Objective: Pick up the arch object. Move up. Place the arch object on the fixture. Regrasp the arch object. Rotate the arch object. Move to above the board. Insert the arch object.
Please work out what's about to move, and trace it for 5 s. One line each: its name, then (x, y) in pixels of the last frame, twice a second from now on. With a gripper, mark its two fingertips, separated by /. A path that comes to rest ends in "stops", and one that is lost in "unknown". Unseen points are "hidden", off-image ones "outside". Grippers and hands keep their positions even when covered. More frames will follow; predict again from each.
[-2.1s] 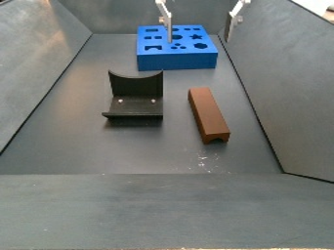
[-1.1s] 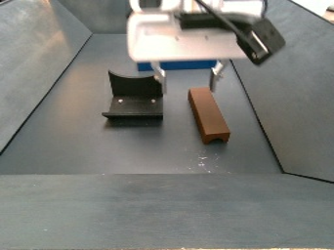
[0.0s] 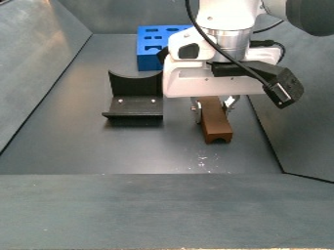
brown arch block: (212, 114) (213, 114) (213, 113) (215, 101) (218, 86) (222, 67) (225, 44) (208, 30) (191, 16) (175, 13) (160, 18)
gripper: (202, 120)/(219, 119) (203, 119)/(219, 118) (203, 118)/(220, 118) (203, 107)/(220, 106) (205, 94)/(223, 93) (208, 74)/(228, 73) (213, 49)/(235, 49) (203, 30)/(224, 31) (179, 20)/(200, 21) (161, 15)/(181, 16) (147, 24)/(167, 25)

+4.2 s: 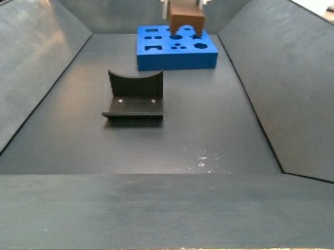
brown arch block: (184, 10) (169, 15) (154, 19) (141, 21) (135, 21) (136, 41) (136, 70) (135, 77) stops
gripper: (172, 18)/(192, 19) (155, 14)/(175, 16) (142, 25)/(162, 26) (131, 24)/(152, 25) (124, 22)/(144, 23) (127, 44)/(145, 44) (127, 75)/(144, 74) (127, 83)/(143, 83) (113, 70)/(151, 70) (107, 42)/(150, 42) (104, 6)/(147, 4)

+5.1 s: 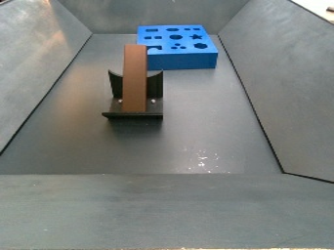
brown arch block: (135, 78) (135, 78) (135, 78) (135, 78) (135, 78) (135, 78) (135, 78) (135, 78) (135, 78) (143, 69) (162, 48)
gripper: outside outside outside outside outside outside outside (114, 27)/(155, 24) (116, 55)/(154, 53) (131, 56)/(148, 55) (148, 31)/(168, 30)

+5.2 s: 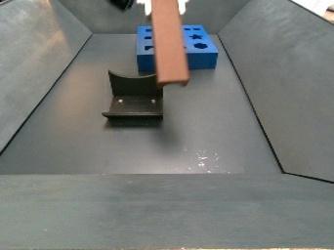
brown arch block: (169, 40) (207, 24) (225, 21) (212, 28) (209, 30) (213, 29) (217, 28) stops
gripper: (158, 16)/(179, 15) outside outside outside outside outside outside outside outside outside outside

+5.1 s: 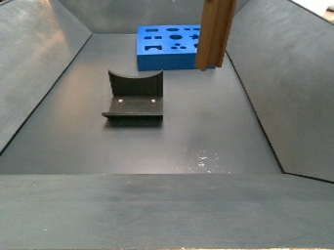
brown arch block: (216, 28) (216, 28) (217, 35) (214, 50) (211, 68) (210, 75) stops
gripper: outside outside (230, 3)/(209, 3) (224, 36)/(204, 36) (219, 56)/(201, 56) (219, 56)/(201, 56) (230, 56)/(190, 56) (236, 28)/(192, 26) (236, 22)/(196, 24) (231, 20)/(200, 27) (225, 19)/(207, 29)

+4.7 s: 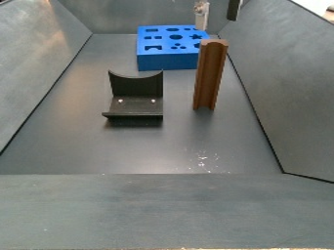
brown arch block: (210, 75) (210, 75) (210, 75) (210, 75) (210, 75) (210, 75) (210, 75) (210, 75) (210, 75) (214, 70) (219, 55)
gripper: (229, 19)/(203, 28) (222, 18)/(210, 30) (215, 17)/(218, 31) (208, 17)/(226, 31) (202, 18)/(233, 30) (197, 19)/(238, 29) (195, 21)/(240, 26) (194, 23)/(239, 25) (194, 42)/(236, 42) (202, 58)/(220, 59) (207, 38)/(227, 36)

